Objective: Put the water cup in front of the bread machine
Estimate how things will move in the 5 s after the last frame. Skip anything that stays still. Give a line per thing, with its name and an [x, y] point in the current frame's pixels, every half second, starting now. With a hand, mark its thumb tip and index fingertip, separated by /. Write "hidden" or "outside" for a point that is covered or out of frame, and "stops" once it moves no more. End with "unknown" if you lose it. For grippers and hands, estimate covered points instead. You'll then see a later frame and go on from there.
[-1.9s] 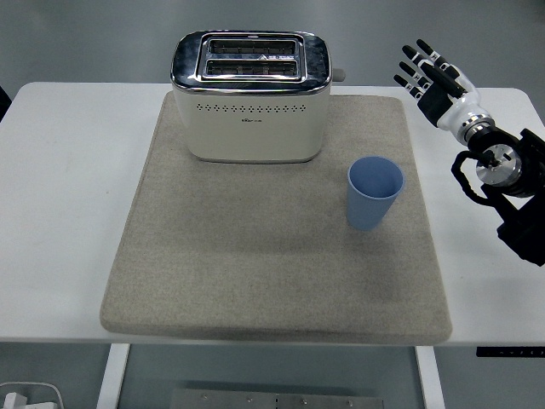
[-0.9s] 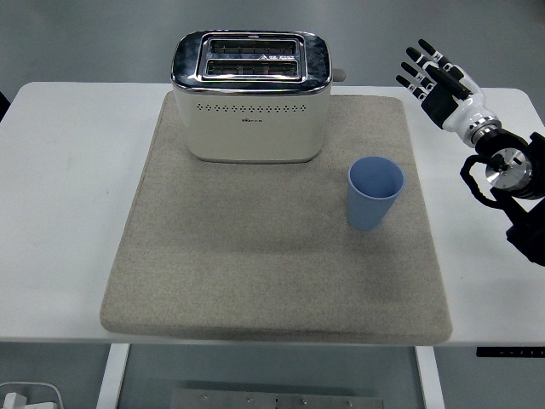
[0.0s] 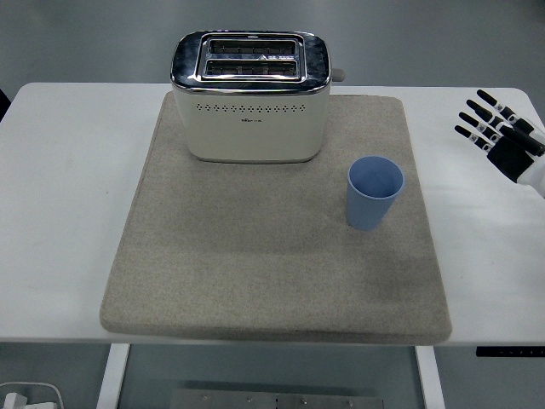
black and white robot hand: [502, 129]/[479, 92] [500, 148]/[502, 120] [479, 168]/[489, 133] [468, 183]/[471, 141] [455, 192]/[459, 144] [435, 208]/[438, 158] [416, 216]/[416, 165] [397, 216]/[398, 166] [382, 214]/[385, 165] [371, 212]/[376, 166] [364, 212]/[372, 171]

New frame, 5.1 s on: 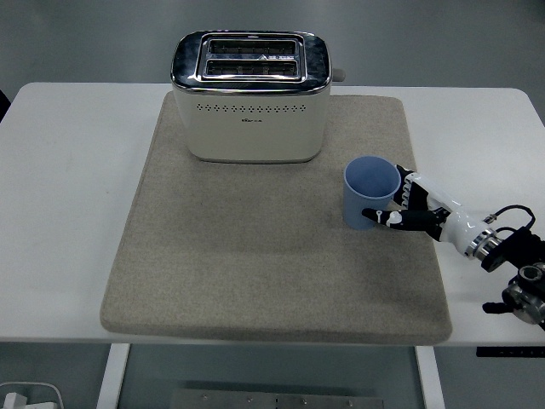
blue plastic cup: [370, 191] [366, 194] [342, 181] [301, 179] [248, 185] [224, 186] [220, 188] [226, 187] [227, 185] [233, 193] [232, 193]
black and white robot hand: [363, 212]/[371, 171] [356, 209]/[367, 175] [331, 198]/[343, 163] [291, 198]/[301, 159] [240, 204]/[248, 164] [216, 205]/[223, 166] [210, 207]/[219, 168] [216, 206]/[226, 167] [218, 208]/[225, 158] [219, 206]/[226, 147] [227, 202]/[234, 142]

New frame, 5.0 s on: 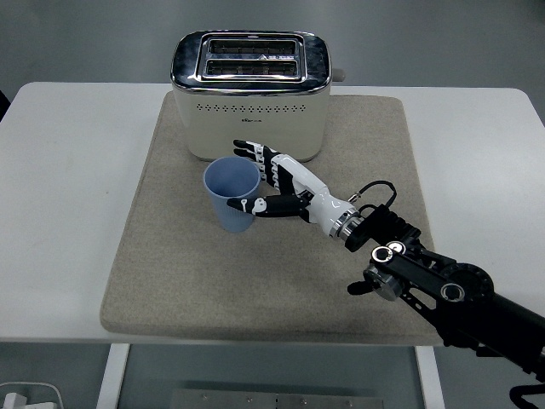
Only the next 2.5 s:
black and white robot hand: [227, 202]/[234, 142] [236, 194]/[241, 135] [271, 182]/[276, 122] [314, 149]/[323, 94] [374, 94]/[367, 57] [397, 66]/[388, 39]

